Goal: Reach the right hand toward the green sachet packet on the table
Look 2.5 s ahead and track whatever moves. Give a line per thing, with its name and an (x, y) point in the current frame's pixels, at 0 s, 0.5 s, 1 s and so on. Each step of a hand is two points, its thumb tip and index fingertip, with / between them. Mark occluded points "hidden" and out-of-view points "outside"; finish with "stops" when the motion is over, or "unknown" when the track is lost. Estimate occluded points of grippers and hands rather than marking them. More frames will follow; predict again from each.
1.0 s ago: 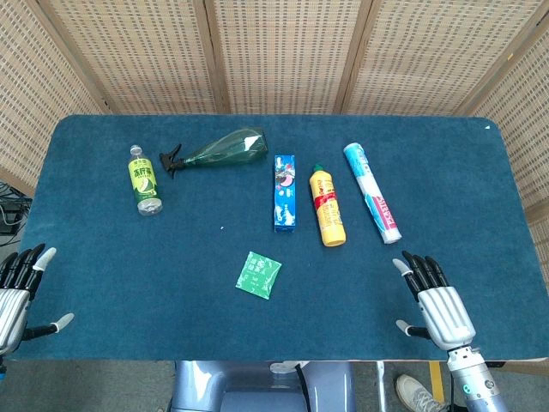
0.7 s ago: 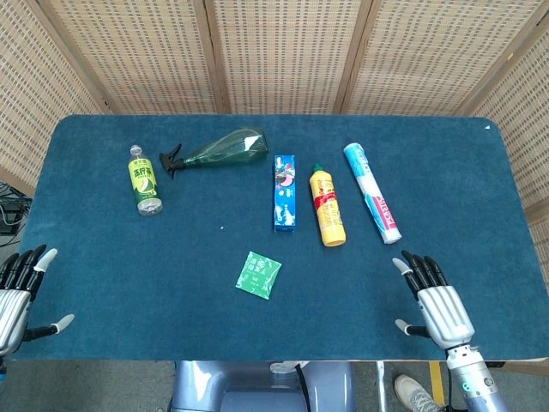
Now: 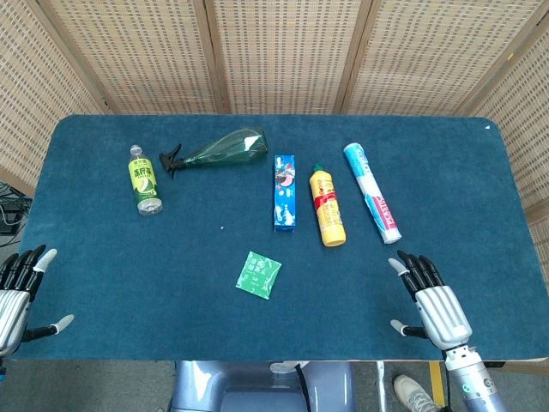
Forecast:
left robot hand: (73, 316)/(56, 250) (70, 314)/(51, 248) (64, 311)/(41, 245) stops
right robot hand: (391, 322)/(389, 259) (371, 306)/(365, 246) (311, 301)/(293, 264) (300, 301)/(281, 274) (285, 305)/(268, 280) (281, 304)/(264, 281)

